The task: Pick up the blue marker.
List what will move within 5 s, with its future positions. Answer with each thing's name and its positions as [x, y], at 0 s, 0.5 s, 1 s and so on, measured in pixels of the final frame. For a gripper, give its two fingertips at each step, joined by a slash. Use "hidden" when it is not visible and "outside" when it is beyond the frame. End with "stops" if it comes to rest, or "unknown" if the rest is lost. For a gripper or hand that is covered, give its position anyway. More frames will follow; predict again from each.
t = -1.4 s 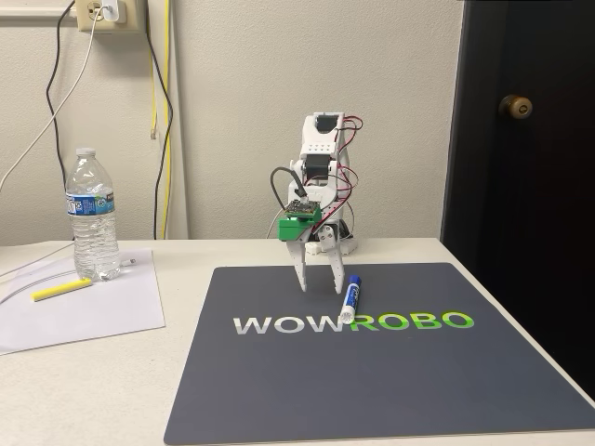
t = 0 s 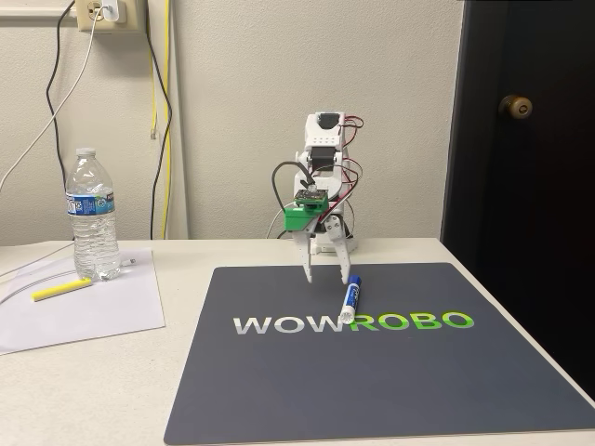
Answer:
blue and white marker: [351, 299] [351, 299] [351, 299] [349, 299] [347, 300] [347, 290] [349, 274] [348, 243] [330, 207] [341, 189] [342, 185]
white robot gripper: [310, 282]/[345, 283] [325, 284]/[360, 285] [337, 289]/[371, 289] [340, 297]/[371, 297] [340, 299]/[360, 301] [341, 291]/[357, 293] [343, 275]/[360, 278] [347, 246]/[357, 243] [333, 214]/[333, 203] [345, 196]/[344, 184] [346, 192]/[345, 180]

